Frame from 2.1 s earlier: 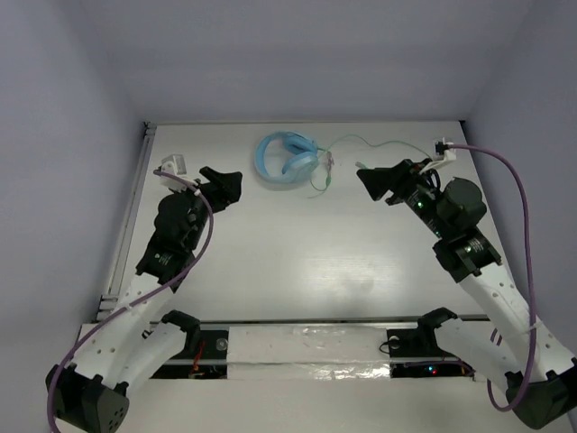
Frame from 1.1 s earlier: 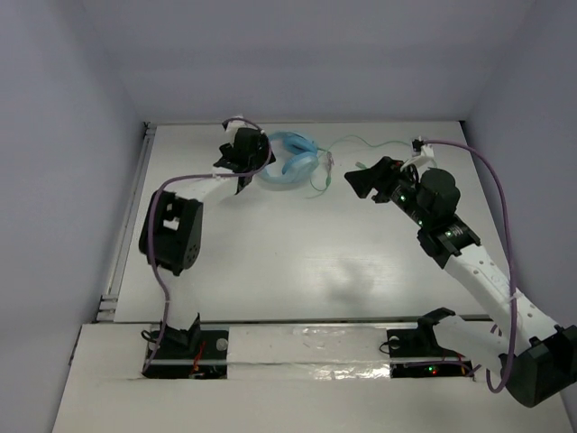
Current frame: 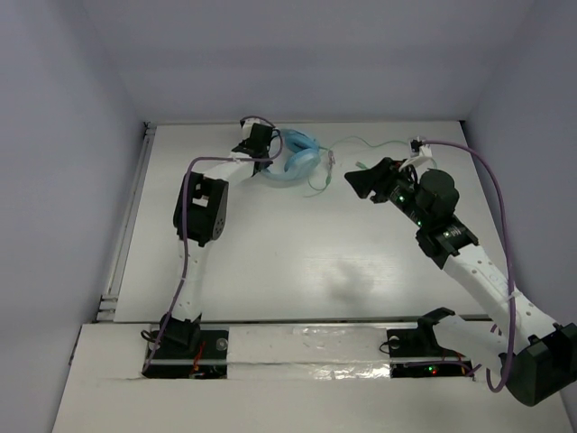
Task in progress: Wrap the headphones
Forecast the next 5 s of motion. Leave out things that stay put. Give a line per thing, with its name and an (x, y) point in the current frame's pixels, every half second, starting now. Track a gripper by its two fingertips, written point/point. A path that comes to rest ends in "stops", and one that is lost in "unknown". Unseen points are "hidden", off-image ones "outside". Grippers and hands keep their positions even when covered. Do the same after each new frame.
light blue headphones: (288, 155) (279, 140) (269, 100) (269, 91) (264, 85) (254, 72) (252, 88) (244, 127) (286, 143) (303, 174) (307, 187)
green headphone cable: (368, 158) (364, 170) (365, 167) (367, 164) (368, 163) (364, 160) (348, 180) (320, 203) (320, 239) (309, 233) (316, 228)
robot's left gripper: (258, 166)/(261, 165) (243, 134)/(248, 134) (221, 102)/(227, 102) (224, 80)/(229, 80) (220, 78)/(225, 78) (212, 67)/(216, 66) (220, 91)/(224, 89) (221, 152)/(223, 148) (249, 157)/(253, 154) (262, 173)/(267, 172) (270, 175)/(275, 175)
robot's right gripper: (346, 173)/(356, 173) (329, 166)/(334, 163) (328, 158)/(347, 145) (323, 183)/(338, 172) (324, 183)/(337, 175) (330, 179)/(343, 173) (311, 184)/(311, 184) (287, 223)/(287, 223) (268, 231)/(268, 231) (297, 180)/(297, 180) (317, 151)/(319, 150)

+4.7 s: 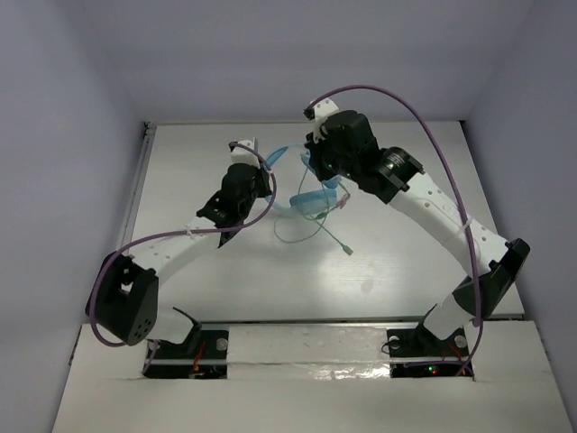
light blue headphones: (303, 180) (309, 192) (294, 161) (279, 91) (265, 48) (253, 35) (250, 32) (244, 96) (263, 159) (290, 182) (293, 184)
green headphone cable: (315, 213) (317, 237) (310, 240) (312, 219) (311, 211) (308, 210) (308, 209) (297, 221) (297, 225) (308, 219) (313, 216)
robot's left gripper: (263, 173)/(268, 173) (275, 179)/(280, 180) (270, 162)/(274, 162) (240, 76)/(245, 75) (205, 20)/(210, 20) (202, 25)/(207, 24) (200, 29)/(205, 27) (173, 84)/(178, 80) (232, 170)/(236, 168) (255, 184)/(259, 183) (249, 176)/(254, 176)
robot's right gripper: (311, 161)/(311, 161) (315, 147)/(318, 145) (358, 168)/(358, 168) (319, 208)/(338, 204) (301, 217)/(315, 208) (310, 248)/(319, 235) (300, 265)/(310, 260) (280, 271)/(280, 271) (280, 237)/(280, 237) (307, 175)/(307, 175) (334, 185)/(334, 185)

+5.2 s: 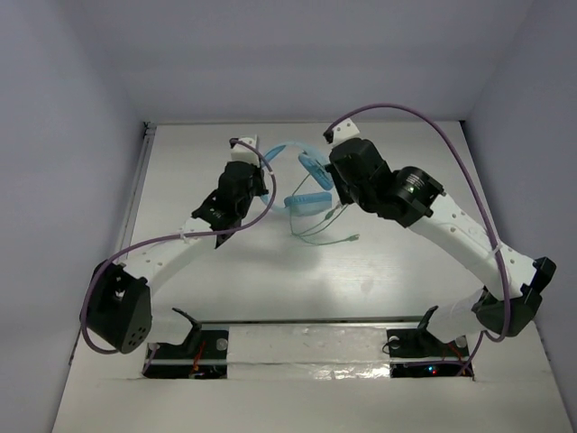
light blue headphones: (298, 180) (307, 193) (312, 205) (314, 204) (307, 162) (307, 169) (297, 157) (299, 138) (298, 125) (291, 107) (280, 89)
green headphone cable: (318, 216) (327, 217) (334, 205) (338, 202) (333, 187) (321, 177) (313, 169) (307, 164) (302, 159) (295, 147) (287, 131)
robot's left gripper: (257, 170)/(262, 170) (263, 173)/(268, 174) (279, 185)/(283, 187) (285, 175)/(289, 177) (272, 128)/(277, 130) (286, 147)/(290, 149) (270, 132)/(274, 134) (273, 123)/(276, 123) (268, 112)/(271, 112) (256, 100)/(259, 99) (245, 84)/(248, 83)
robot's right gripper: (344, 180)/(344, 180) (371, 199)/(371, 199) (362, 145)/(362, 145) (386, 142)/(386, 142) (377, 156)/(377, 156) (370, 143)/(370, 143) (364, 148)/(364, 148) (326, 166)/(326, 166) (300, 160)/(302, 160) (267, 181)/(270, 179) (261, 195)/(261, 195)

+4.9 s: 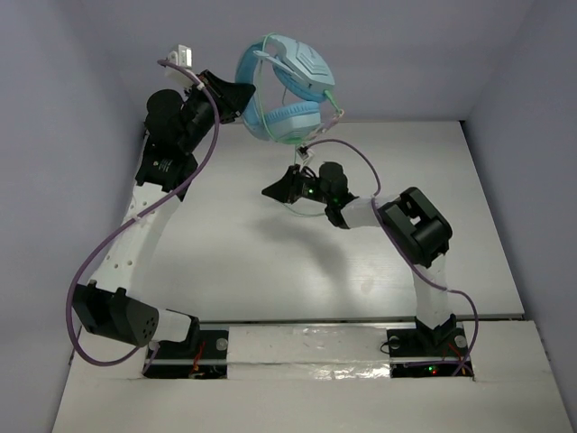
light blue headphones: (285, 88) (262, 94) (271, 131) (294, 177) (302, 194) (304, 202) (300, 199) (297, 183) (295, 163) (298, 153) (296, 136)
green headphone cable: (290, 130) (274, 137) (281, 164) (300, 193) (311, 200) (319, 200) (318, 199) (315, 184) (312, 166) (312, 157) (310, 144)
robot's left gripper: (248, 86)/(252, 84) (215, 86)/(220, 84) (228, 142)/(232, 140) (247, 174)/(252, 173) (249, 183)/(254, 183) (263, 190)/(268, 191) (261, 179)/(266, 180) (264, 166)/(269, 167) (254, 149)/(259, 150) (258, 138)/(263, 139) (254, 122)/(259, 122)
robot's right gripper: (261, 193)/(263, 192) (261, 227)/(261, 227) (275, 243)/(275, 243) (299, 201)/(299, 201) (316, 168)/(316, 168) (328, 153)/(328, 153) (328, 158)/(328, 158) (324, 161)/(328, 159) (310, 184)/(312, 183) (307, 192)/(312, 190) (328, 203)/(328, 203)

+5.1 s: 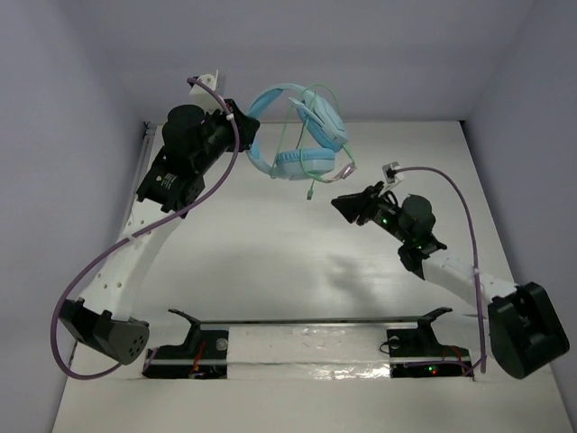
light blue headphones: (296, 133) (297, 135) (299, 138) (294, 132) (283, 142) (289, 167) (300, 183) (311, 188) (314, 184) (313, 180) (310, 179)
green headphone cable: (309, 142) (310, 143) (311, 146) (304, 146) (297, 159) (298, 180) (307, 188) (315, 188) stops
robot's left gripper: (253, 121)/(258, 121) (255, 123)/(260, 123) (258, 125)/(262, 125) (253, 124)/(258, 124) (245, 150)/(249, 148) (246, 173)/(250, 171) (262, 188)/(266, 187) (274, 194)/(278, 193) (283, 189)/(288, 188) (274, 189)/(278, 188) (275, 189)/(279, 187)
robot's right gripper: (332, 199)/(337, 196) (317, 180)/(327, 176) (318, 178)/(324, 175) (302, 191)/(302, 191) (282, 228)/(282, 228) (287, 236)/(287, 236) (291, 219)/(291, 219) (301, 200)/(301, 200) (307, 187)/(307, 187) (295, 187)/(304, 192) (279, 173)/(289, 176)

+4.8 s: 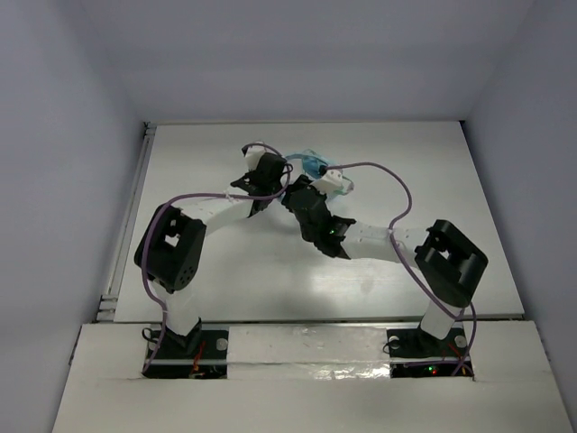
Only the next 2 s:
robot's left gripper: (273, 188)/(277, 187) (273, 186)/(277, 185) (275, 191)/(279, 190) (270, 192)/(290, 187) (245, 158)/(278, 146)
robot's right gripper: (287, 186)/(297, 189) (276, 167)/(286, 169) (321, 180)/(323, 180) (346, 195)/(371, 203) (408, 198)/(408, 198)

